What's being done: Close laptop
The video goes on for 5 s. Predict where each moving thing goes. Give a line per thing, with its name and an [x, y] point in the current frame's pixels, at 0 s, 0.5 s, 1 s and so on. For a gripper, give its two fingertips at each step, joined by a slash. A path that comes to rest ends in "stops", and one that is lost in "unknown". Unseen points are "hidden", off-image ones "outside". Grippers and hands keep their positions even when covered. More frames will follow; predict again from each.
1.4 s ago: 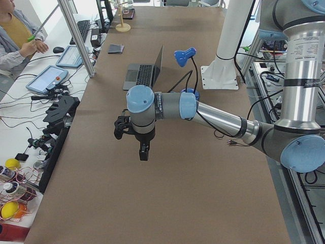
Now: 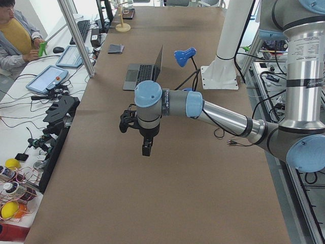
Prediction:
robot's left gripper: [148, 154]/[152, 136] [149, 155]/[152, 138] [147, 148]/[149, 131] [153, 116]/[154, 101] [164, 90]/[164, 78] [168, 79]/[168, 74] [170, 74]/[170, 74] [168, 72]/[168, 72] [167, 70]/[167, 70] [165, 70]/[165, 70] [162, 69]/[162, 69]
robot's right gripper: [165, 6]/[164, 3] [165, 6]/[165, 3] [165, 7]/[164, 4] [167, 10]/[166, 7] [171, 21]/[170, 19] [176, 33]/[176, 32] [178, 39]/[178, 39] [171, 44]/[171, 44] [168, 47]/[168, 47] [167, 48]/[167, 48] [162, 48]/[162, 48]

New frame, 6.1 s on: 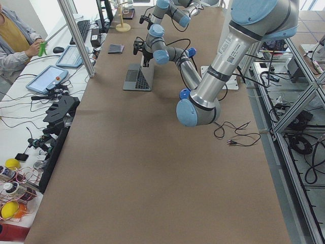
robot's left gripper: [144, 67]/[144, 67] [132, 72]/[132, 72] [127, 80]/[127, 80] [126, 84]/[126, 84] [127, 85]/[127, 85] [128, 89]/[128, 89] [133, 114]/[133, 114] [140, 148]/[143, 137] [153, 169]/[158, 151] [160, 178]/[164, 160] [157, 176]/[160, 158]
robot's right gripper: [145, 47]/[145, 47] [134, 54]/[134, 54] [130, 61]/[130, 61] [131, 65]/[131, 65] [132, 64]/[132, 64] [137, 40]/[137, 40] [152, 15]/[152, 15] [160, 7]/[160, 6] [163, 5]/[162, 1] stops

